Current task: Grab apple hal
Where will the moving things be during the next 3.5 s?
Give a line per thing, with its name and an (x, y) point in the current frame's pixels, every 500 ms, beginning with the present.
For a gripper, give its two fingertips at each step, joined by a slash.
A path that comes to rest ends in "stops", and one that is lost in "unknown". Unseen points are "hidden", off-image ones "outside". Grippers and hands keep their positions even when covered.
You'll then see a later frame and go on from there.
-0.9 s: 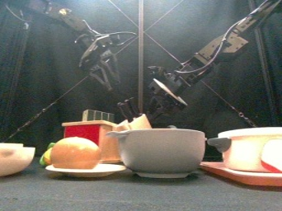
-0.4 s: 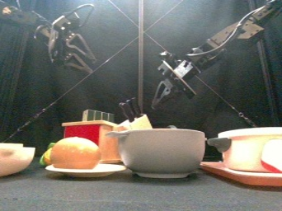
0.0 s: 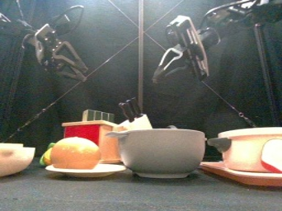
red and white apple half: (277, 156) (277, 156) (277, 156) (277, 156) (277, 158) (277, 160) stops
cream pot with gray handles: (257, 149) (257, 149) (257, 149) (257, 149) (257, 149) (254, 149) (251, 149) (248, 150)
left gripper: (87, 70)/(85, 80) (81, 59)/(82, 70) (80, 59)/(82, 71) (79, 61)/(81, 73) (79, 63)/(80, 75) (78, 65)/(80, 76) stops
right gripper: (154, 80)/(156, 82) (201, 74)/(206, 75) (263, 98)/(267, 99) outside (273, 155)/(280, 153) (268, 160)/(278, 159) (262, 167)/(273, 166) (256, 172)/(269, 171)

